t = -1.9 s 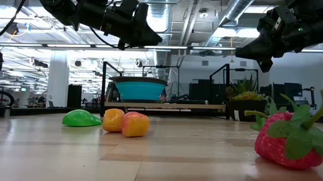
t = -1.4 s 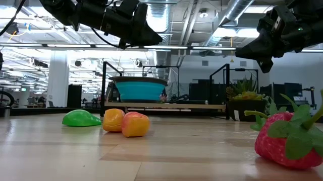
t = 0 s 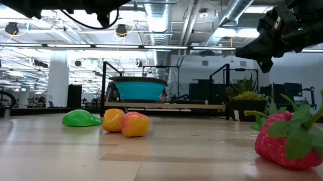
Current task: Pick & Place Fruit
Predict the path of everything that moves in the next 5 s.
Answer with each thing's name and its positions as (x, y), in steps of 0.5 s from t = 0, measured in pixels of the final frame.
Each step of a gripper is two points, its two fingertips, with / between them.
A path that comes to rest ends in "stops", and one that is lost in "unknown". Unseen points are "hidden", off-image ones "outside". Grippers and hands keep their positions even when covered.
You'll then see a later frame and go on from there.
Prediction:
robot's left gripper: outside outside outside outside outside (102, 12)/(102, 12) outside (86, 53)/(86, 53) (91, 54)/(91, 54) (89, 63)/(89, 49) (90, 69)/(88, 41)

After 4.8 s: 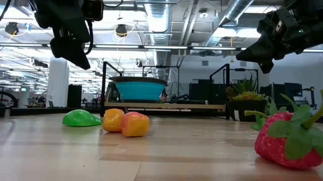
green toy pear: (81, 118) (81, 118) (81, 118) (81, 118) (81, 118) (81, 117) (89, 101) (106, 60) (129, 31) (140, 39) (140, 60)
robot's left gripper: (89, 68)/(89, 43) (88, 75)/(93, 48) (80, 112)/(84, 105) (83, 122)/(89, 125) (81, 124)/(86, 126) (82, 125)/(86, 125) (84, 123)/(88, 122) (102, 77)/(107, 66) (136, 29)/(140, 16) (139, 42)/(144, 36) (139, 64)/(146, 61)

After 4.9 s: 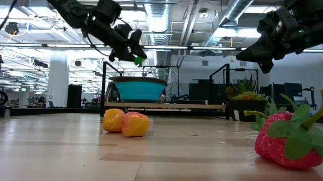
robot's left gripper: (140, 61)/(146, 58) (139, 65)/(147, 61) (145, 45)/(148, 42) (139, 27)/(140, 25) (121, 25)/(121, 25) (114, 16)/(114, 16) (112, 15)/(112, 15) outside stops
robot's right gripper: (236, 58)/(236, 58) (237, 57)/(237, 57) (237, 57)/(237, 57) (237, 57)/(237, 57) (237, 57)/(237, 57) (237, 57)/(237, 57) (237, 56)/(237, 56) (233, 41)/(233, 41) (230, 29)/(230, 29) (238, 51)/(238, 51) (311, 54)/(311, 54)

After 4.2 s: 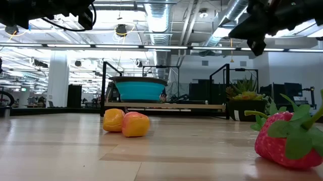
robot's right gripper: (228, 36)/(228, 36) (256, 50)/(256, 50) outside outside outside outside outside outside outside outside outside

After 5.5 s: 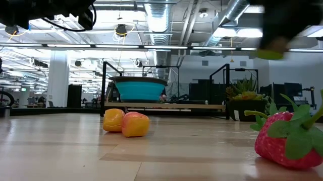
brown kiwi half: (272, 49) (191, 41) (164, 42) (152, 62) hidden hidden hidden hidden hidden hidden hidden
robot's right gripper: (259, 49)/(269, 56) (173, 37)/(182, 43) (157, 34)/(165, 38) (146, 60)/(154, 62) (141, 63)/(153, 66) (151, 43)/(159, 46) (169, 34)/(171, 36) (197, 19)/(197, 19) (234, 13)/(234, 13) (306, 10)/(306, 10) outside

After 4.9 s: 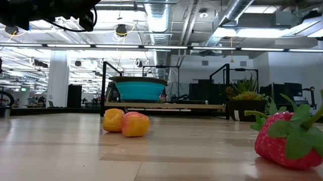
red fruit slice: hidden hidden hidden hidden hidden hidden hidden hidden (295, 95) (230, 70) (160, 48)
robot's right gripper: outside outside outside outside outside outside outside outside (321, 111)/outside (199, 60)/(203, 65) (152, 41)/(155, 46)

